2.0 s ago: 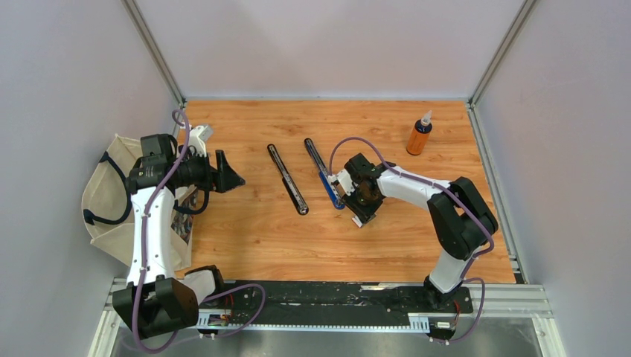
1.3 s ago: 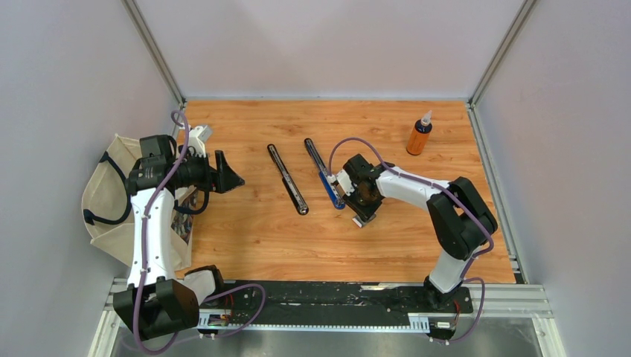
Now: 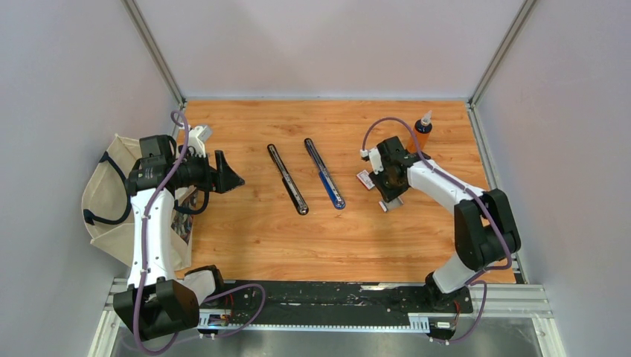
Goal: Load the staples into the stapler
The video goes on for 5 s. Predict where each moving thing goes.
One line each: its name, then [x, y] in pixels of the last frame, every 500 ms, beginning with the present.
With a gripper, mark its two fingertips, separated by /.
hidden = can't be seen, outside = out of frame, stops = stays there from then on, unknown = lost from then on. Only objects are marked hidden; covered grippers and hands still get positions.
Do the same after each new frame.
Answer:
robot's right gripper: [385, 200]/[390, 196] [359, 217]/[363, 212] [361, 225]/[366, 218] [360, 223]/[368, 212] [365, 225]/[372, 213] [371, 225]/[378, 213] [373, 219]/[380, 206] [370, 218]/[378, 206] [365, 222]/[372, 209] [362, 221]/[368, 207] [361, 218]/[363, 201]

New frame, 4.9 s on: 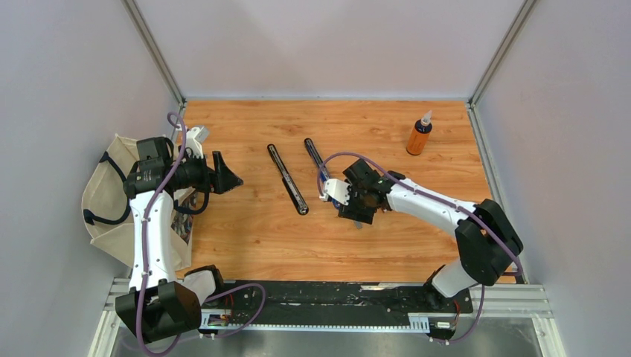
short silver staple strip piece: hidden hidden hidden hidden hidden hidden hidden [358, 190] [340, 190] stops
robot's right gripper: [361, 218]/[364, 200] [363, 220]/[363, 205] [364, 222]/[364, 209] [364, 221]/[363, 210] [363, 216]/[363, 211] [364, 214]/[364, 211] [365, 212]/[365, 209] [354, 192]/[356, 190] [336, 185]/[338, 183] stops

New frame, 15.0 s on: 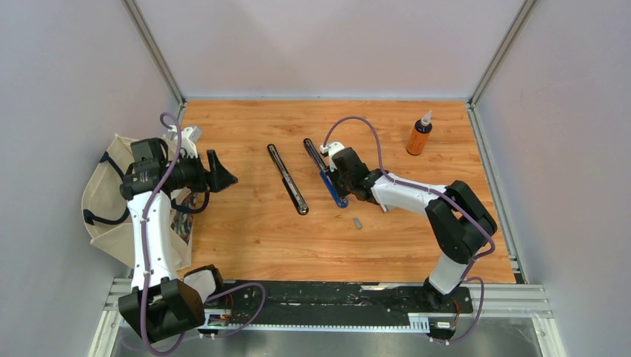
robot's right gripper: [335, 187]/[337, 186] [335, 187]/[337, 186] [334, 187]/[337, 185] [335, 186]/[338, 185] [336, 187]/[340, 185] [335, 188]/[341, 184] [337, 175]/[348, 169] [343, 185]/[353, 178] [353, 213]/[363, 205] [351, 220]/[360, 213] [351, 222]/[357, 216]

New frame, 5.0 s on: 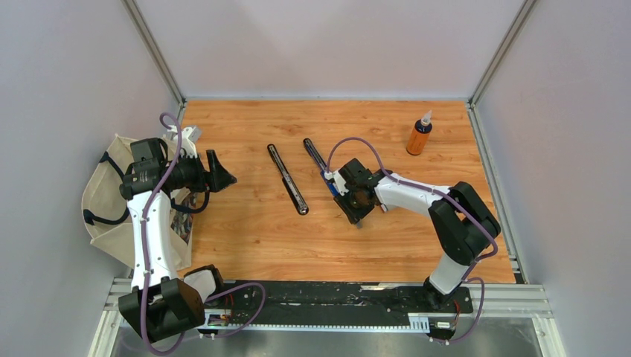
robot's right gripper: [351, 222]/[357, 216] [353, 221]/[357, 217] [354, 223]/[359, 218] [353, 224]/[357, 221] [351, 229]/[354, 225] [352, 228]/[354, 226] [348, 220]/[349, 219] [311, 179]/[313, 177] [296, 190]/[298, 188] stops

